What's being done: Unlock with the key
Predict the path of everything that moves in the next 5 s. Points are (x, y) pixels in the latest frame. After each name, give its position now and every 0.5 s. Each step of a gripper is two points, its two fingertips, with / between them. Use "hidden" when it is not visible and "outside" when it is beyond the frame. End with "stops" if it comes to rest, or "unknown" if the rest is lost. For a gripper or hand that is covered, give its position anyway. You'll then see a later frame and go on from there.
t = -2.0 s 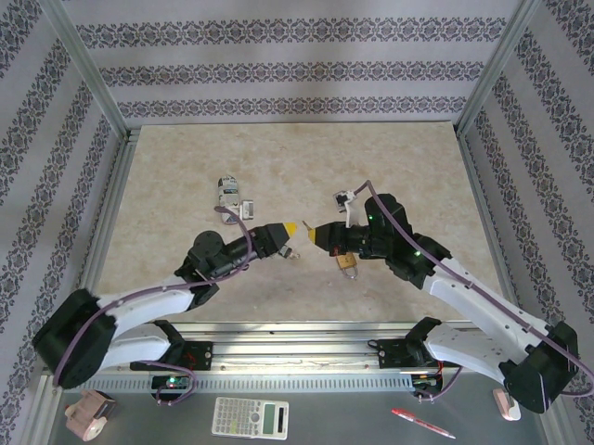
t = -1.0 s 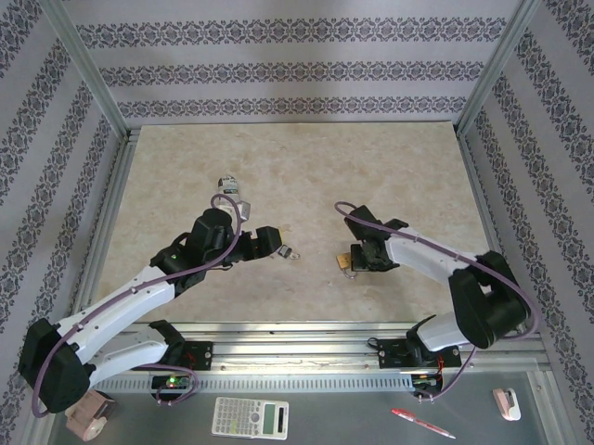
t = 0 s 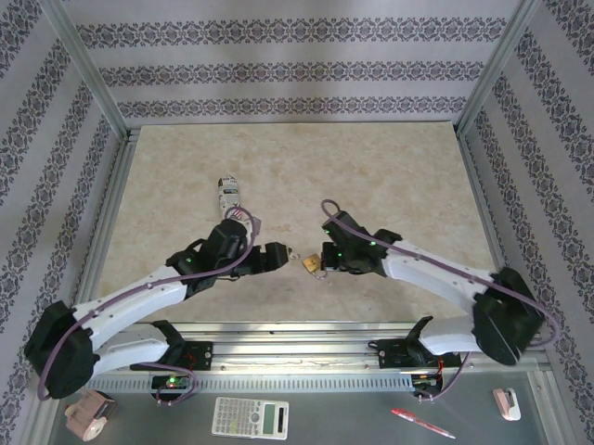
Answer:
brass padlock: (314, 266) hidden hidden (311, 258) (311, 258) (311, 256) (312, 254) (312, 254) (313, 254) (309, 255) (291, 261)
silver key: hidden hidden hidden (365, 255) (364, 255) (362, 256) (361, 259) (361, 258) (361, 257) (364, 252) (366, 241)
robot's left gripper: (266, 260)/(287, 256) (310, 268)/(336, 276) (300, 268)/(321, 281) (270, 256)/(292, 268) (293, 256)/(316, 262) (304, 259)/(325, 262) (304, 252)/(325, 256) (308, 249)/(328, 253) (308, 248)/(327, 253) (309, 250)/(322, 254) (286, 250)/(298, 257)
robot's right gripper: (328, 259)/(328, 259) (369, 255)/(369, 255) (371, 258)/(372, 258) (366, 260)/(366, 260) (365, 260)/(365, 260) (363, 264)/(364, 264) (362, 266)/(363, 266) (362, 264)/(362, 264) (362, 264)/(363, 264) (365, 261)/(366, 261) (365, 245)/(366, 245)

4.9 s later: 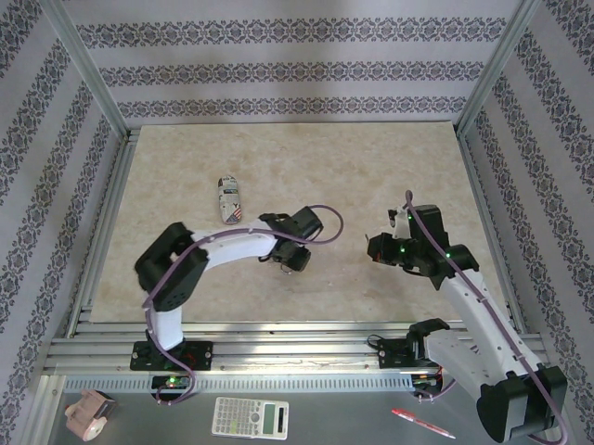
silver key: (368, 241) (357, 243) (335, 264) (317, 273) (310, 273) (302, 276) (299, 275) hidden hidden hidden hidden
robot's left gripper: (288, 255)/(299, 262) (297, 235)/(305, 248) (293, 246)/(294, 262) (294, 253)/(292, 269) (292, 260)/(287, 275) (289, 262)/(284, 277) (288, 262)/(283, 277) (289, 263)/(283, 277) (289, 266)/(283, 281) stops
robot's right gripper: (368, 248)/(368, 248) (358, 247)/(358, 247) (334, 275)/(334, 275) (321, 280)/(321, 280) (315, 278)/(316, 278) (305, 282)/(306, 282) (303, 280)/(303, 280) (301, 280)/(302, 280) (301, 281)/(301, 281) (299, 280)/(299, 280) (295, 280)/(296, 280)

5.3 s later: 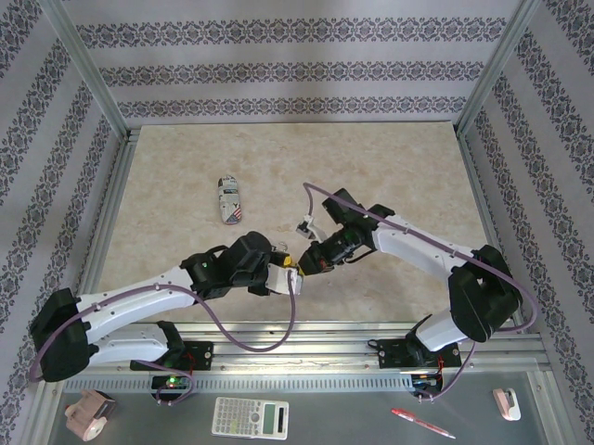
brass padlock: (289, 268) (293, 237) (292, 239) (294, 246) (295, 252) (295, 253) (297, 254) (304, 251) (310, 247) (316, 245) (316, 246)
robot's left gripper: (290, 265)/(288, 280) (296, 228)/(299, 241) (297, 231)/(301, 245) (300, 245)/(303, 260) (303, 253)/(305, 269) (302, 254)/(304, 270) (302, 258)/(304, 273) (303, 259)/(305, 274) (304, 236)/(313, 269) (272, 217)/(294, 241) (289, 236)/(303, 249)
robot's right gripper: (298, 274)/(298, 274) (302, 235)/(303, 235) (302, 234)/(309, 240) (302, 247)/(310, 251) (299, 251)/(306, 255) (298, 253)/(303, 256) (301, 258)/(303, 259) (303, 259)/(304, 260) (312, 253)/(312, 254) (323, 237)/(324, 237) (323, 237)/(323, 237)

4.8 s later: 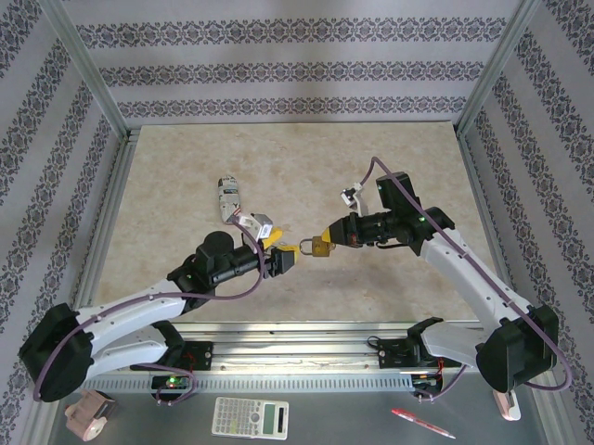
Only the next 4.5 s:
brass padlock: (316, 247) (316, 245) (316, 241) (319, 250) (326, 273) (318, 281) stops
silver key: (331, 246) (331, 244) (329, 248) (330, 257) (335, 275) (329, 286) stops
robot's left gripper: (283, 233)/(298, 248) (293, 241)/(307, 252) (291, 222)/(310, 232) (281, 230)/(303, 239) (262, 220)/(286, 230) (250, 219)/(276, 229) (243, 213)/(270, 223) (185, 202)/(220, 202) (166, 225)/(199, 222) (171, 203)/(203, 202)
robot's right gripper: (323, 238)/(324, 238) (323, 237)/(323, 237) (322, 238)/(323, 239) (325, 249)/(326, 249) (330, 268)/(331, 269) (324, 280)/(325, 280) (324, 274)/(332, 277) (344, 233)/(372, 235) (389, 222)/(422, 223) (393, 196)/(425, 200)

